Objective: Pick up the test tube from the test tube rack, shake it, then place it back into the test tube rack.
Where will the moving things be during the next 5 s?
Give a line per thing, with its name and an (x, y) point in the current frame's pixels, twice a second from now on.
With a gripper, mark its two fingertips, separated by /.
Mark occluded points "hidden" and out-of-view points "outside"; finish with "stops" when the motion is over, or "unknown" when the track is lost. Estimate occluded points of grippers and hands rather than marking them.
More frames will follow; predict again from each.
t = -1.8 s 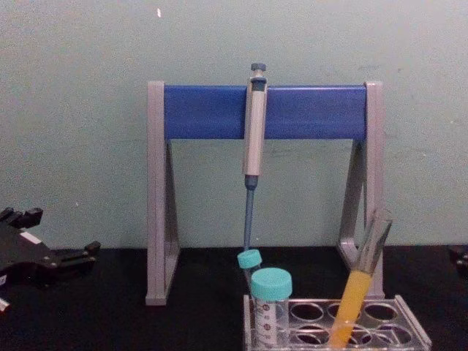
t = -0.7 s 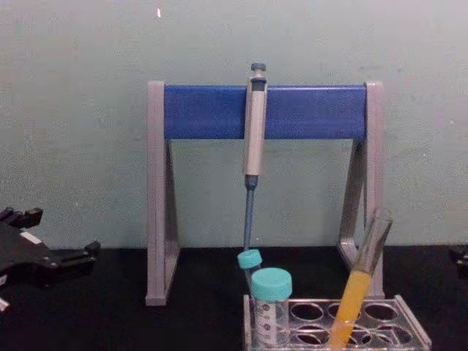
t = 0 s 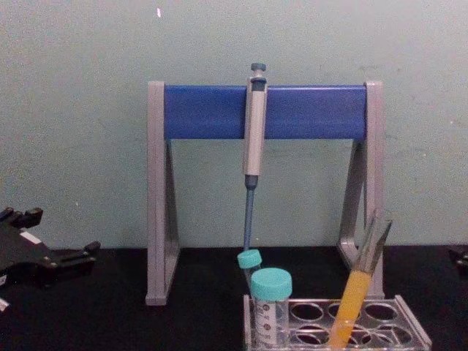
robot's right gripper: (455, 251)/outside (446, 240)/outside (448, 251)/outside (454, 272)/outside (416, 272)/(465, 237) (372, 273)/(420, 243) (353, 280)/(399, 252) (336, 279)/(382, 250) (328, 280)/(373, 251) (327, 280)/(372, 251) (336, 273)/(364, 255)

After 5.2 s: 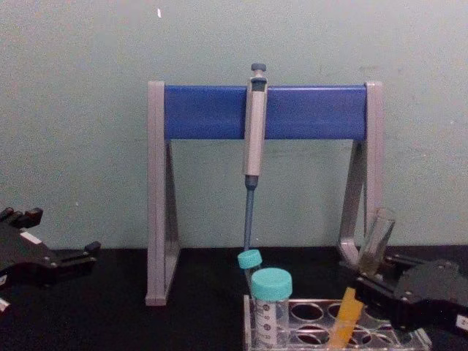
glass test tube with orange liquid: (358, 290) (359, 289) (360, 284) (359, 276) (366, 257) (364, 234) (369, 215) (393, 205) (365, 196) (353, 199) (402, 205)
robot's right gripper: (341, 270)/(360, 258) (347, 268)/(358, 261) (347, 266)/(358, 259) (345, 259)/(356, 251) (350, 239)/(360, 231) (348, 214)/(359, 207) (355, 197)/(365, 190) (379, 186)/(389, 180) (348, 177)/(357, 171) (331, 183)/(341, 177) (388, 187)/(398, 180)

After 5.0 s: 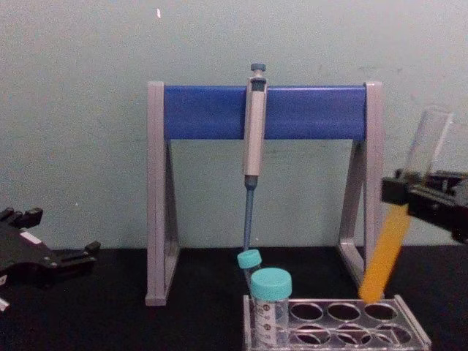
glass test tube with orange liquid: (402, 205) (436, 189) (378, 184) (352, 198) (389, 218) (413, 193) (369, 188) (364, 197) stops
robot's right gripper: (388, 187)/(398, 180) (424, 170)/(434, 164) (365, 166)/(375, 160) (330, 178)/(340, 171) (374, 199)/(385, 192) (399, 176)/(409, 169) (354, 171)/(364, 164) (349, 181)/(359, 174) stops

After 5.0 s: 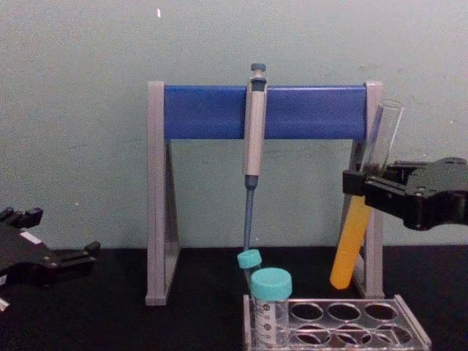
glass test tube with orange liquid: (365, 195) (367, 198) (396, 205) (400, 214) (404, 222) (409, 230) (403, 236) (397, 240) (396, 248) (395, 254) (393, 262)
robot's right gripper: (349, 179)/(359, 172) (352, 181)/(362, 173) (381, 188)/(391, 180) (391, 196)/(401, 188) (396, 208)/(406, 200) (394, 211)/(403, 204) (388, 218)/(397, 211) (382, 221)/(391, 214) (380, 230)/(389, 223) (379, 237)/(388, 230) (378, 244)/(386, 237)

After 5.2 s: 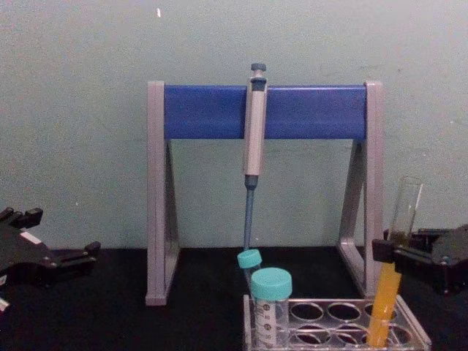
glass test tube with orange liquid: (393, 265) (392, 271) (390, 276) (390, 280) (397, 284) (400, 287) stops
robot's right gripper: (377, 246)/(386, 239) (376, 252)/(384, 245) (374, 258)/(383, 251) (374, 261)/(382, 254) (374, 262)/(383, 254) (363, 268)/(389, 246) (362, 260)/(399, 230) (378, 226)/(418, 200) (407, 171)/(453, 152) (456, 156)/outside (467, 202)/outside

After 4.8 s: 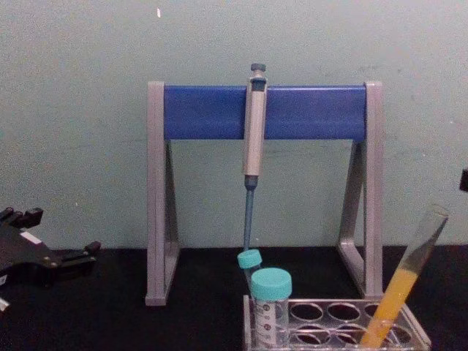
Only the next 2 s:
robot's right gripper: (466, 180)/outside outside (461, 245)/outside (453, 251)/outside (454, 250)/outside

